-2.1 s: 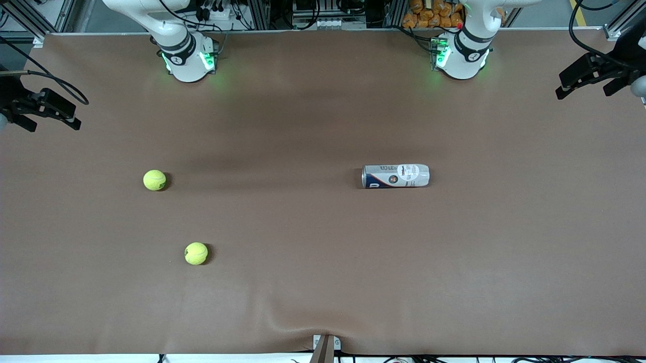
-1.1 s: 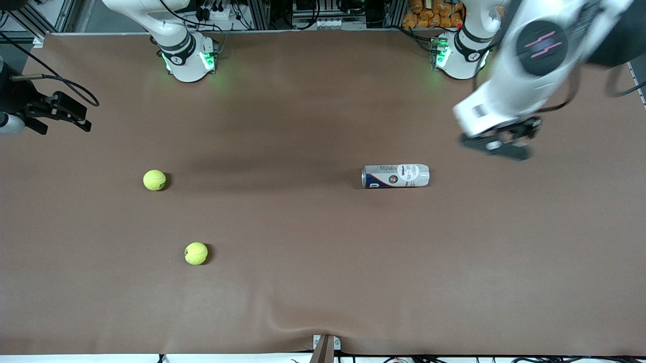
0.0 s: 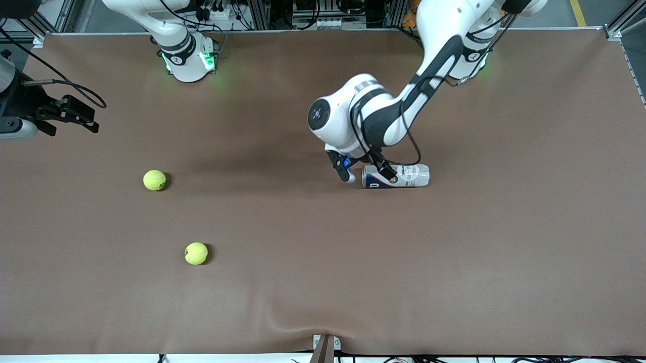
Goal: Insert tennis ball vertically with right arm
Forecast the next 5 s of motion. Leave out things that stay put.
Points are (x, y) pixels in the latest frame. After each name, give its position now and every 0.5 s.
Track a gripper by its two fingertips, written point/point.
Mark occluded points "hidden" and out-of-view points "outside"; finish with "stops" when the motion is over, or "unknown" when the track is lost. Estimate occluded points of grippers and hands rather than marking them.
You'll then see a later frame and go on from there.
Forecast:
robot's left gripper: (380, 153)/(394, 173) (375, 158)/(387, 178) (367, 156)/(377, 177) (371, 161)/(380, 181) (370, 162)/(379, 183) (370, 164)/(378, 185) (371, 167)/(379, 187) stops

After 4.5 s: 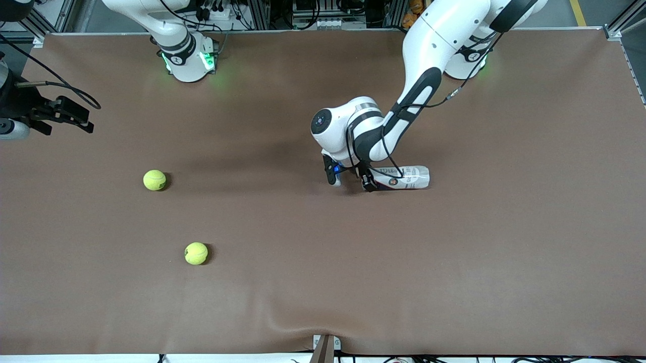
clear tennis ball can: (396, 178) (394, 178) (390, 178) (376, 172) (356, 168) (326, 175) (304, 184) (290, 194) (286, 203) (289, 209) (290, 211)
robot's left gripper: (372, 171)/(377, 187) (371, 171)/(376, 188) (364, 172)/(370, 188) (348, 167)/(357, 184) (329, 163)/(342, 180) (300, 169)/(317, 186) (276, 178)/(296, 195) (263, 185)/(282, 202) (270, 199)/(289, 216) (273, 203)/(291, 219) (274, 204)/(292, 221)
robot's right gripper: (52, 131)/(91, 129) (52, 131)/(91, 129) (52, 131)/(91, 129) (52, 132)/(91, 130) (52, 132)/(91, 130) (51, 133)/(90, 130) (51, 134)/(90, 131) (73, 163)/(110, 160) (124, 220)/(158, 216) (156, 249)/(187, 244) (163, 259)/(194, 252)

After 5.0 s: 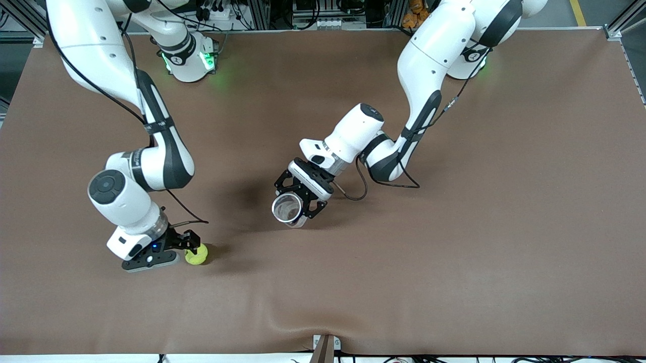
yellow tennis ball: (196, 253) (196, 253) (196, 253) (196, 253) (214, 241) (243, 226) (262, 214) (265, 209) (275, 212) (281, 211) (285, 211)
robot's right gripper: (162, 258)/(193, 252) (172, 260)/(201, 255) (177, 255)/(204, 252) (186, 254)/(205, 253) (206, 239)/(226, 241) (254, 212)/(273, 220) (256, 209)/(274, 217) (258, 203)/(276, 213) (269, 206)/(285, 217) (277, 204)/(293, 216) (280, 198)/(300, 212)

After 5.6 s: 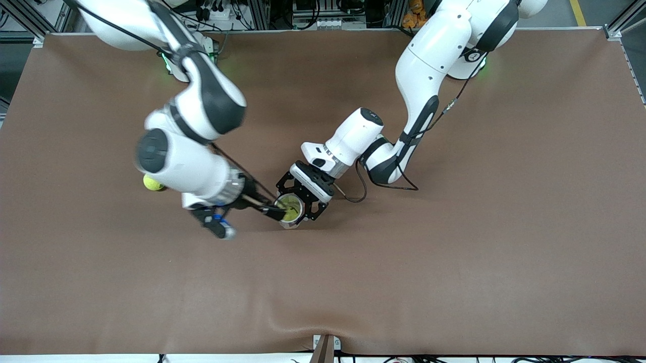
yellow tennis ball: (154, 179) (154, 179) (154, 179) (154, 179) (154, 179) (154, 179) (154, 180) (151, 183) (148, 185) (160, 190) (201, 192)
robot's right gripper: (257, 199)/(282, 215) (137, 191)/(168, 197) (124, 188)/(155, 189) (121, 183)/(150, 182) (132, 179)/(159, 177) (136, 177)/(162, 175) (139, 177)/(165, 176) (142, 180)/(164, 178) (142, 181)/(161, 180) (147, 190)/(168, 190) (197, 188)/(216, 194)

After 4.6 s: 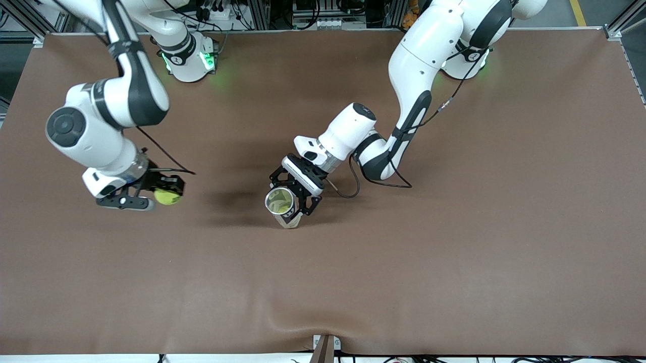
yellow tennis ball: (168, 193) (214, 192) (254, 200) (270, 201) (277, 199) (279, 199) (281, 205) stops
robot's right gripper: (160, 191)/(181, 192) (210, 188)/(227, 196) (250, 194)/(265, 206) (266, 196)/(280, 208) (272, 192)/(287, 204) (272, 190)/(286, 202) (265, 188)/(286, 205) (185, 166)/(212, 179) (59, 129)/(98, 133) (21, 104)/(62, 107) (36, 121)/(75, 124)

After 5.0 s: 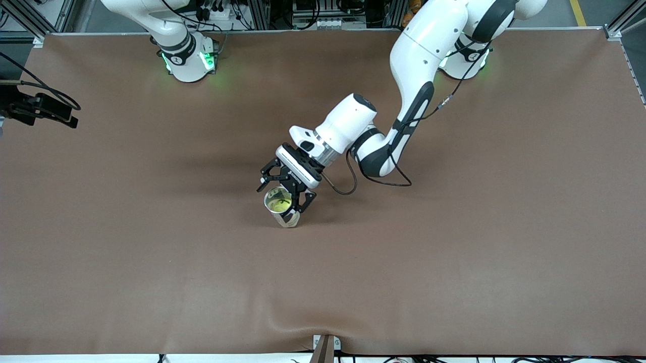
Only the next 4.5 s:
robot's left gripper: (258, 192)/(281, 216) (262, 192)/(289, 214) (293, 189)/(326, 205) (376, 200)/(415, 209) (472, 201)/(511, 204) (542, 185)/(582, 186) (548, 168)/(588, 165) (550, 160)/(590, 156) (551, 140)/(593, 137) (549, 121)/(591, 117)
robot's right gripper: (36, 122)/(75, 124) (39, 121)/(79, 122) (41, 121)/(81, 122) (51, 115)/(92, 114) (60, 106)/(102, 101) (50, 101)/(93, 96) (48, 102)/(91, 97) (47, 102)/(90, 97) (45, 105)/(88, 100) (53, 122)/(94, 118)

